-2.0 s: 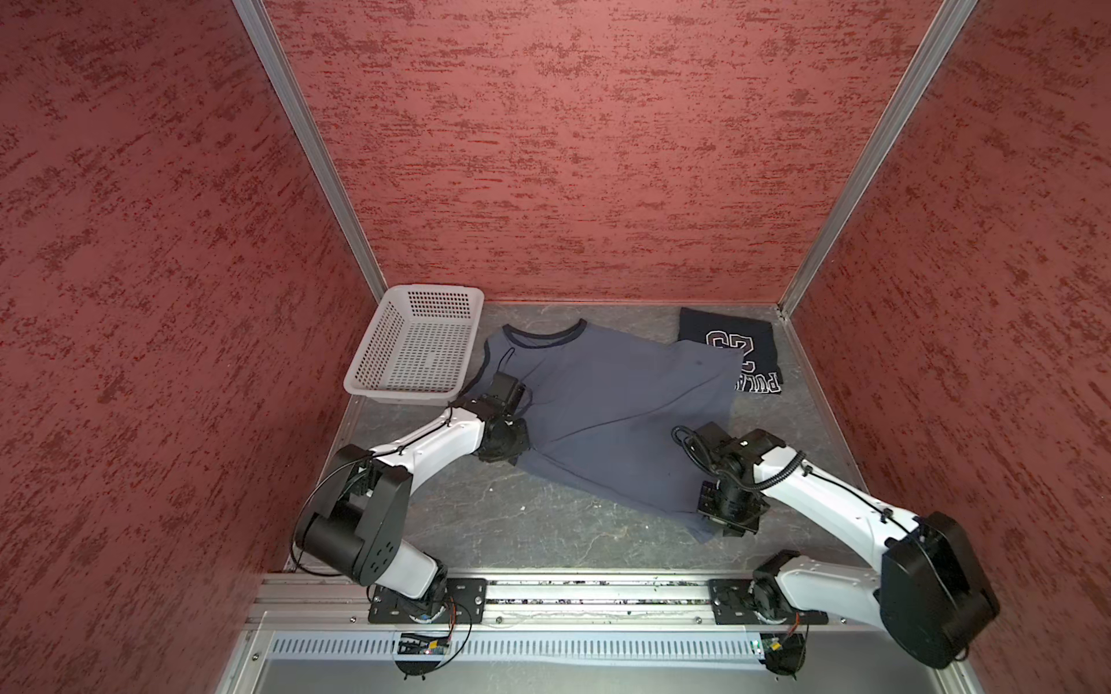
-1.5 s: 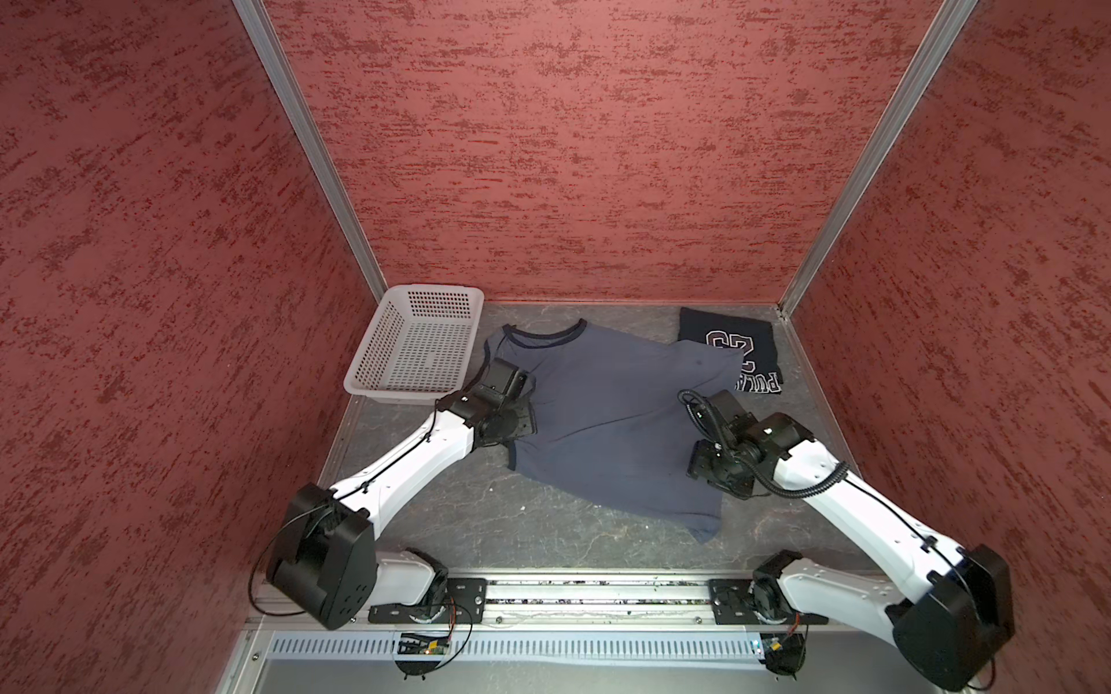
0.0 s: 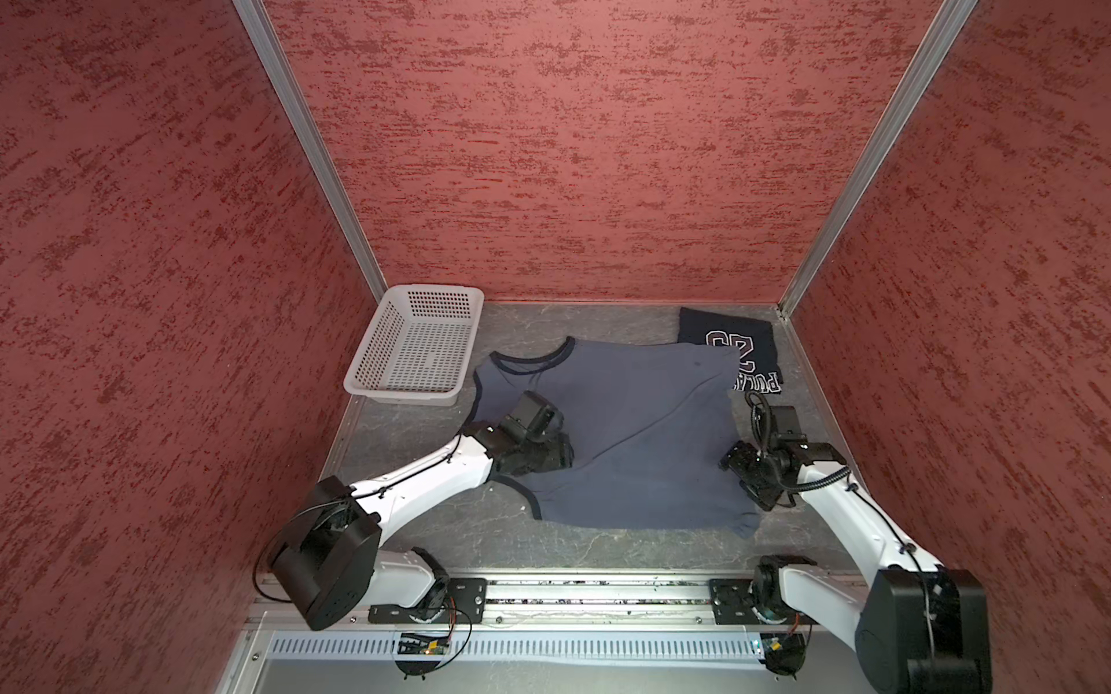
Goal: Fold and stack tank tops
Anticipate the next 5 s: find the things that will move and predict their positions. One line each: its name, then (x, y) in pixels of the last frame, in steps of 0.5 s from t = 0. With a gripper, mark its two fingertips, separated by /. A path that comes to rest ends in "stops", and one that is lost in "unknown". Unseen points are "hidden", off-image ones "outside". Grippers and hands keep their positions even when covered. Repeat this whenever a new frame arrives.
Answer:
robot's left gripper: (540, 462)/(572, 456) (486, 461)/(517, 449) (460, 477)/(488, 457) (468, 481)/(501, 464) (499, 371)/(523, 365) (489, 374)/(504, 369) (487, 377)/(500, 374) (490, 376)/(493, 375) (484, 370)/(485, 369) (481, 368)/(493, 362) (521, 352)/(543, 345)
robot's right gripper: (720, 466)/(747, 493) (671, 465)/(703, 482) (686, 462)/(715, 483) (702, 447)/(736, 465) (696, 429)/(729, 446) (692, 436)/(724, 453) (688, 441)/(720, 457) (687, 442)/(718, 458) (690, 445)/(722, 461) (693, 443)/(725, 459) (709, 390)/(741, 407)

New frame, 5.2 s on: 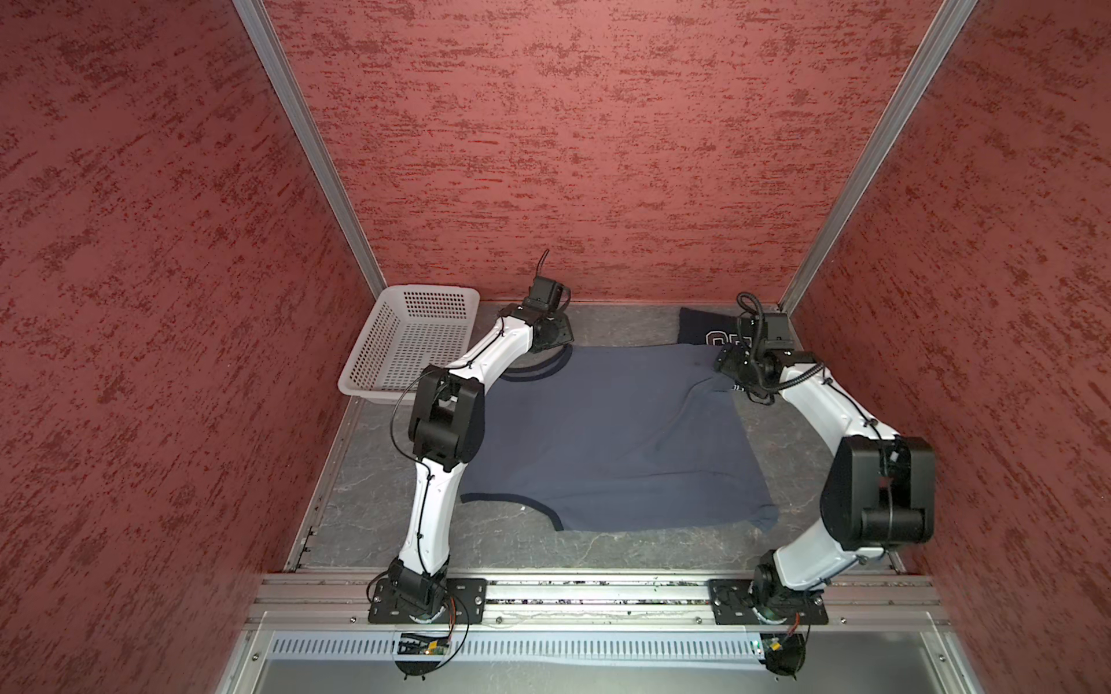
robot's left gripper: (546, 340)/(567, 333) (566, 338)/(585, 333) (564, 342)/(585, 337) (566, 346)/(582, 343) (574, 346)/(574, 346) (565, 335)/(565, 335) (557, 366)/(558, 366) (558, 402)/(561, 402) (549, 407)/(566, 402) (553, 415)/(575, 410) (555, 420)/(569, 416)
robot's right gripper: (718, 363)/(748, 380) (725, 335)/(752, 352) (722, 338)/(747, 354) (723, 347)/(739, 357) (730, 349)/(734, 351) (738, 342)/(740, 343) (738, 354)/(740, 355) (741, 380)/(746, 383) (741, 372)/(755, 383) (722, 387)/(742, 404) (728, 398)/(740, 407)

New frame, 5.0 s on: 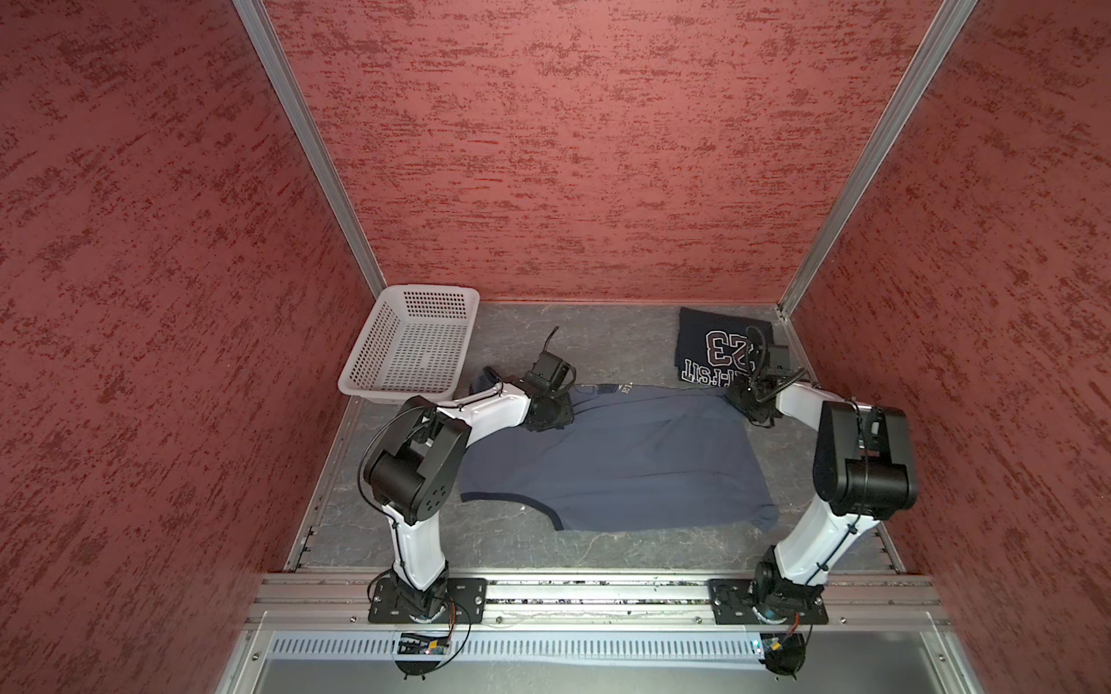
robot's left gripper: (554, 420)/(570, 416) (559, 421)/(561, 420) (554, 426)/(560, 425) (541, 423)/(559, 420) (569, 417)/(588, 415) (538, 410)/(559, 404) (514, 368)/(535, 358) (492, 394)/(509, 384) (492, 372)/(512, 363) (539, 414)/(569, 413) (535, 448)/(562, 444)
robot's right gripper: (728, 395)/(740, 405) (737, 406)/(740, 409) (737, 414)/(748, 422) (743, 411)/(757, 421) (711, 403)/(728, 413) (721, 422)/(738, 432) (727, 421)/(743, 432) (731, 420)/(747, 431) (723, 414)/(744, 428) (737, 420)/(764, 439) (720, 450)/(747, 467)

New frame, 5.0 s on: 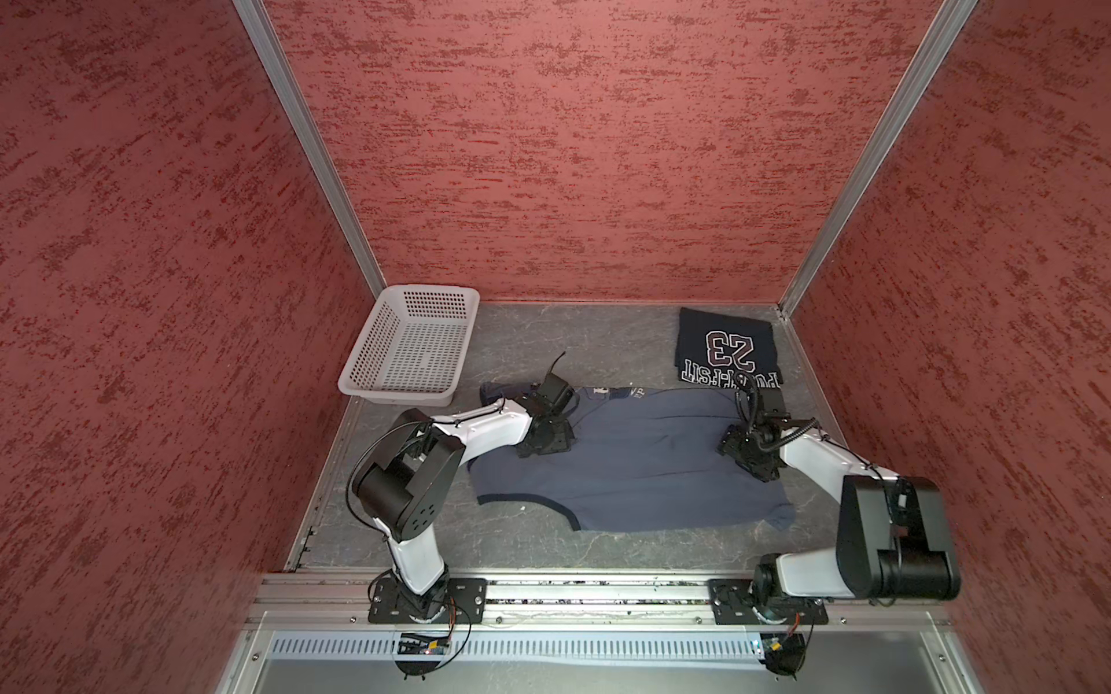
grey-blue tank top: (627, 456) (616, 437) (616, 437) (616, 437) (616, 437) (616, 433) (616, 426) stops
robot's left gripper: (535, 448)/(562, 444) (517, 426)/(545, 419) (549, 467)/(579, 473) (551, 500)/(573, 504) (561, 498)/(568, 499) (567, 485)/(568, 485) (569, 440)/(571, 440) (561, 441)/(564, 441) stops
robot's right gripper: (720, 450)/(747, 467) (706, 431)/(732, 447) (725, 457)/(752, 477) (735, 482)/(759, 503) (746, 491)/(752, 496) (753, 481)/(754, 482) (743, 440)/(746, 442) (737, 433)/(755, 442) (740, 448)/(762, 462) (750, 451)/(751, 451) (754, 422)/(754, 422)

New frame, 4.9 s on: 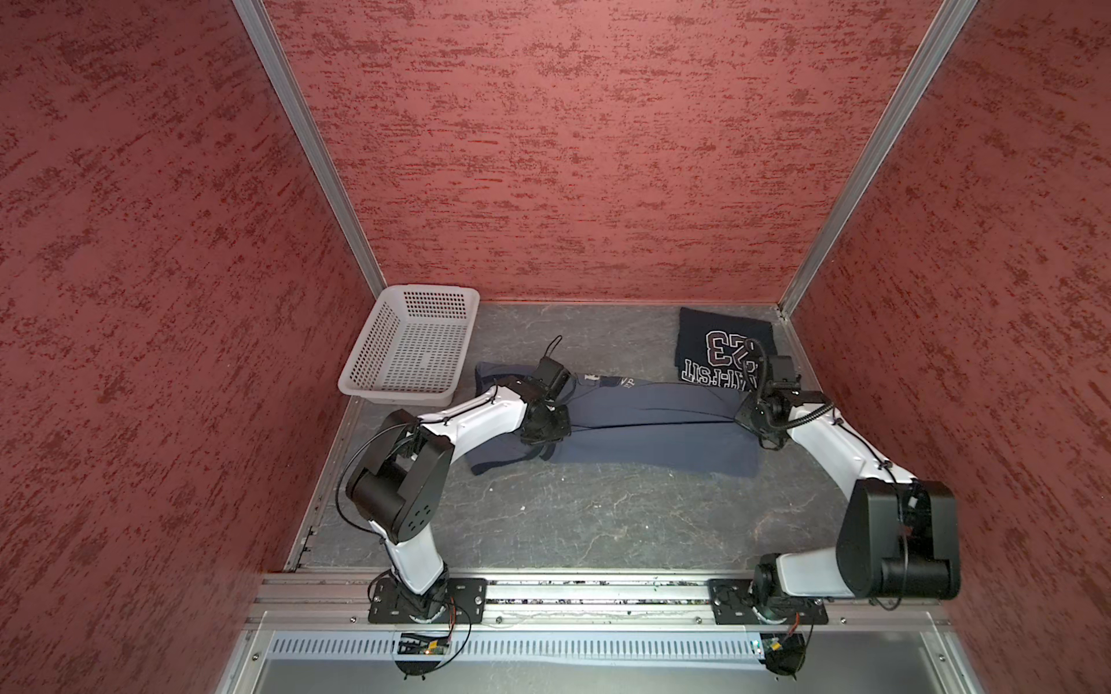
robot's left gripper: (556, 438)/(560, 437) (547, 427)/(565, 422) (509, 447)/(537, 441) (473, 486)/(491, 472) (479, 450)/(488, 442) (478, 443)/(486, 436) (476, 452)/(481, 448) (472, 441)/(473, 441) (472, 436)/(474, 435) (459, 436)/(480, 424) (474, 460)/(490, 452)
robot's right gripper: (755, 424)/(756, 424) (740, 421)/(760, 432) (716, 408)/(742, 421) (706, 418)/(731, 430) (703, 422)/(729, 434) (702, 425)/(728, 438) (702, 431)/(728, 444) (711, 437)/(737, 450) (721, 432)/(749, 443) (715, 412)/(748, 423) (623, 419)/(651, 422)

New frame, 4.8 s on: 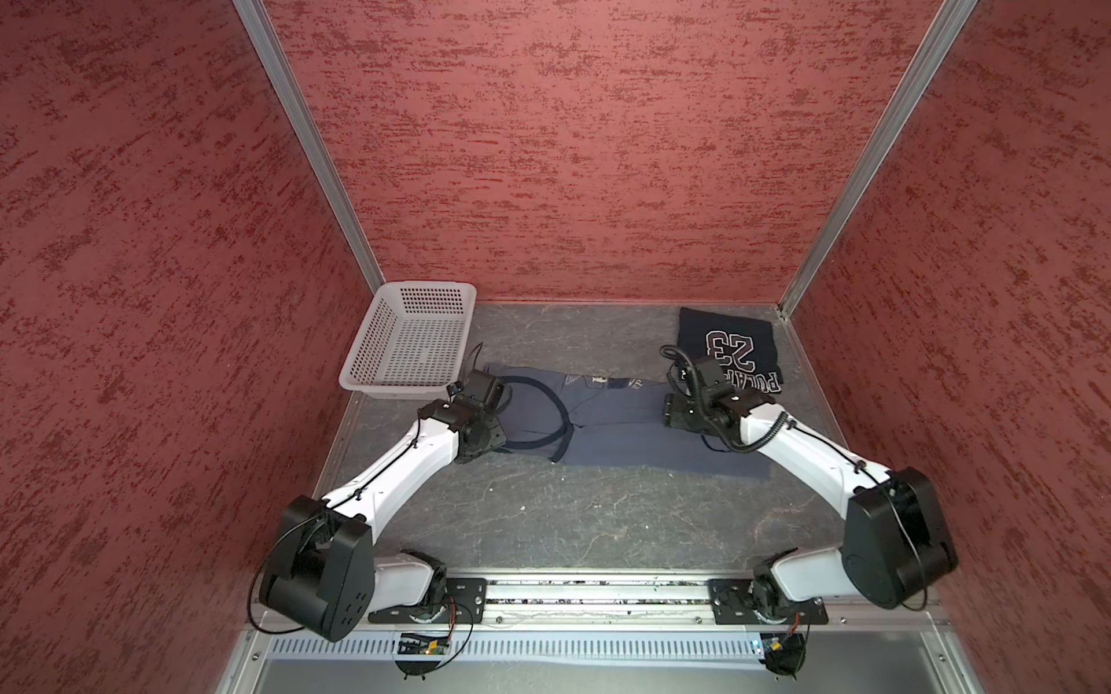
robot's right gripper: (663, 414)/(694, 419) (596, 425)/(623, 426) (612, 435)/(640, 437) (620, 440)/(649, 441) (637, 435)/(665, 438) (634, 436)/(663, 436) (580, 415)/(609, 411) (577, 421)/(588, 419) (581, 418)/(582, 418) stops

